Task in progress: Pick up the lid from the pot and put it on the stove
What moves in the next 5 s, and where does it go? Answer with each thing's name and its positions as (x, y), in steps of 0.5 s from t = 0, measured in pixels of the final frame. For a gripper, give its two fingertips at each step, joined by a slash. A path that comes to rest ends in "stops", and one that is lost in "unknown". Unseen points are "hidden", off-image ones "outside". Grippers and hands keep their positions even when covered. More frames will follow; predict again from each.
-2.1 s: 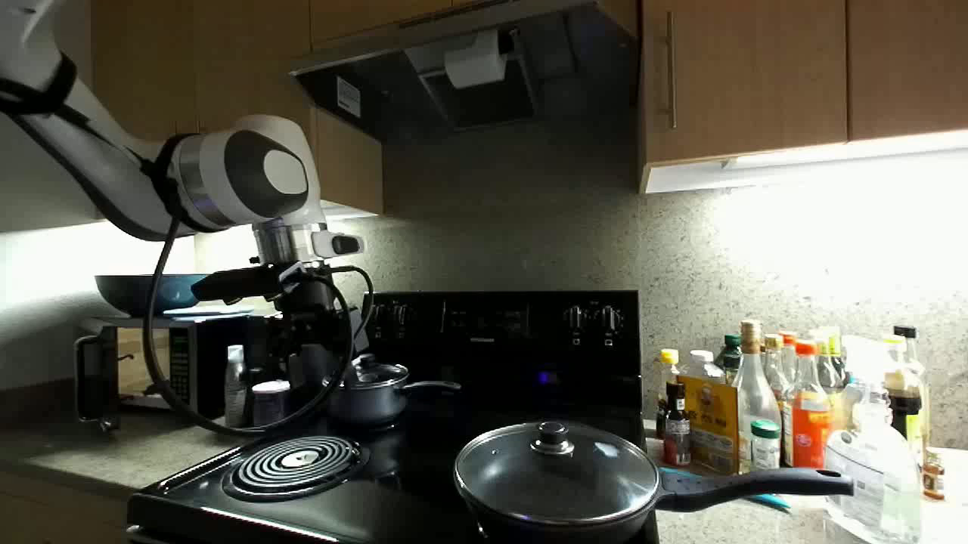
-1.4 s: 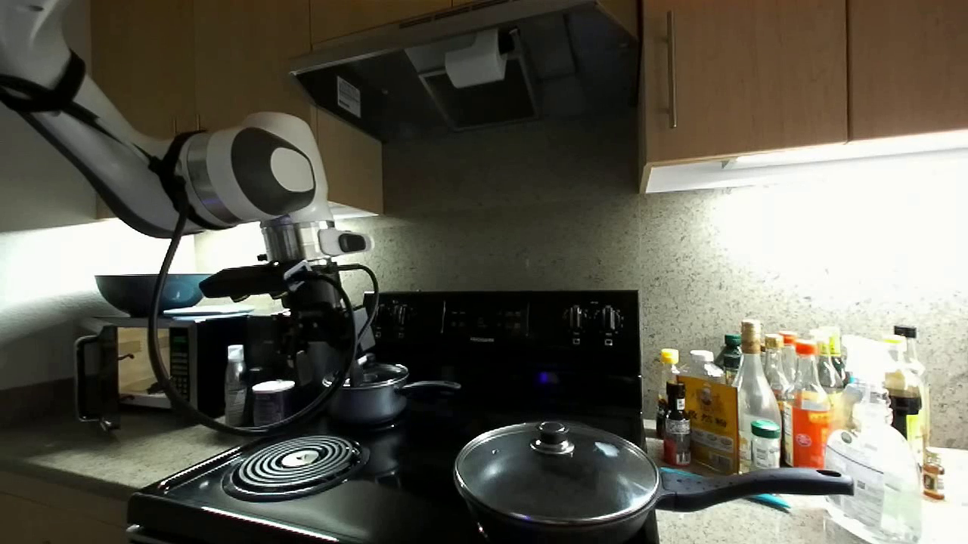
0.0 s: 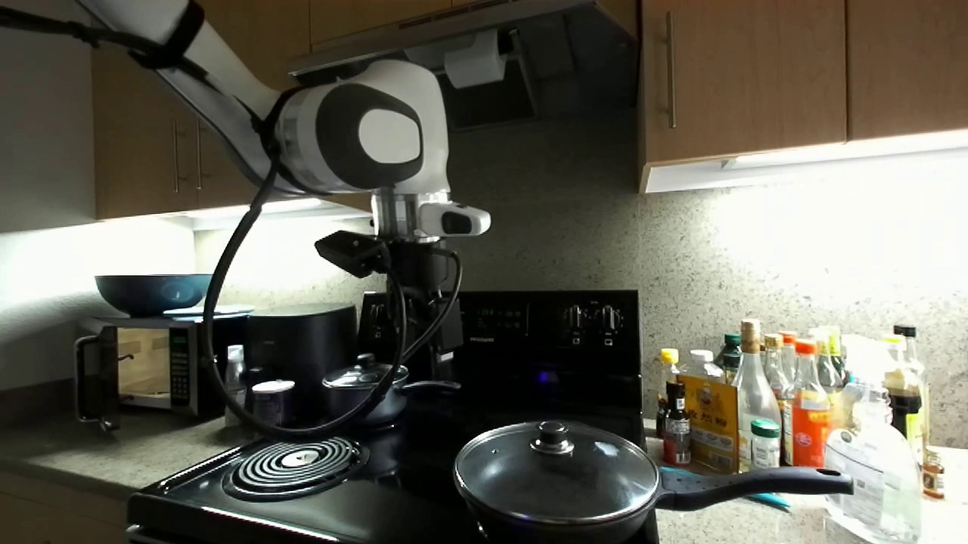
gripper: (442, 378)/(412, 355) (483, 383)/(459, 351) (506, 381)/(485, 349) (549, 392)/(529, 361) (564, 408)/(538, 380) (579, 421)/(551, 393) (565, 426)/(534, 402) (569, 444)/(538, 419) (573, 454)/(542, 429) (575, 453)/(551, 437) (575, 452)/(552, 437)

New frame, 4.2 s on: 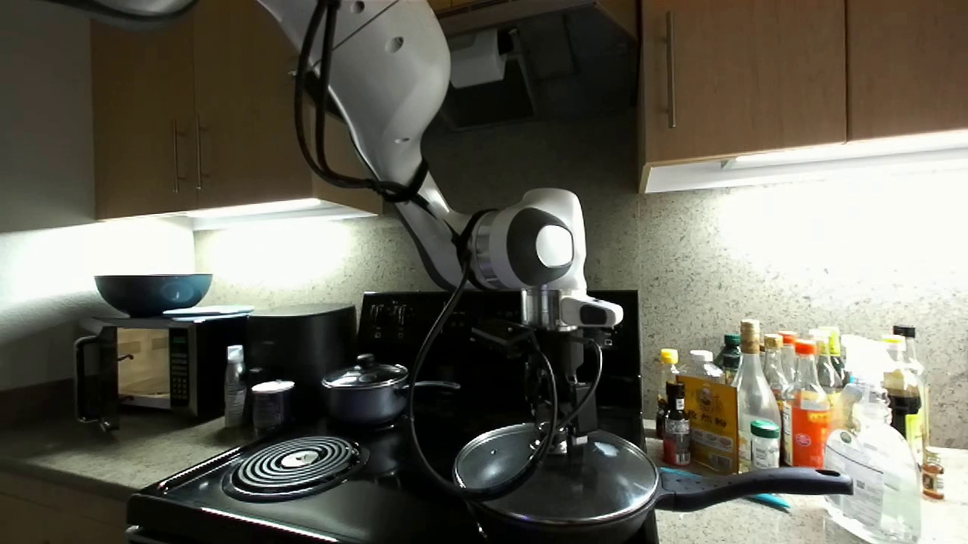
large glass lid: (557, 471) (558, 472) (560, 472) (561, 473) (560, 471) (558, 470) (551, 462) (544, 453) (537, 444) (520, 427) (501, 455)
gripper: (577, 461)/(546, 437) (575, 452)/(552, 437) (576, 452)/(552, 436) (579, 443)/(546, 422) (573, 443)/(554, 431) (572, 443)/(555, 431) (554, 425)/(537, 413) (552, 443)/(535, 431) (551, 417)/(534, 406) (534, 397)/(517, 386) (516, 423)/(498, 415)

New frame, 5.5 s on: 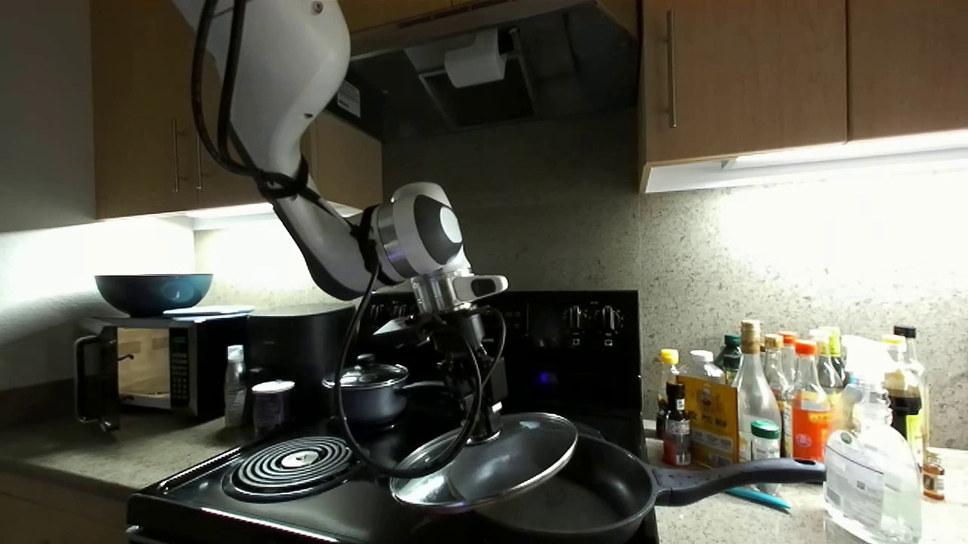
large glass lid: (484, 461) (481, 460) (463, 450) (439, 463) (430, 470) (387, 469) (380, 467) (375, 466) (358, 449) (340, 466) (346, 476)
gripper: (498, 429)/(480, 425) (496, 428)/(478, 424) (475, 416)/(457, 413) (451, 429)/(432, 429) (444, 435)/(425, 436) (400, 431)/(381, 436) (391, 431)/(372, 438) (390, 429)/(371, 436) (374, 412)/(355, 418) (361, 429)/(339, 435) (375, 444)/(351, 447)

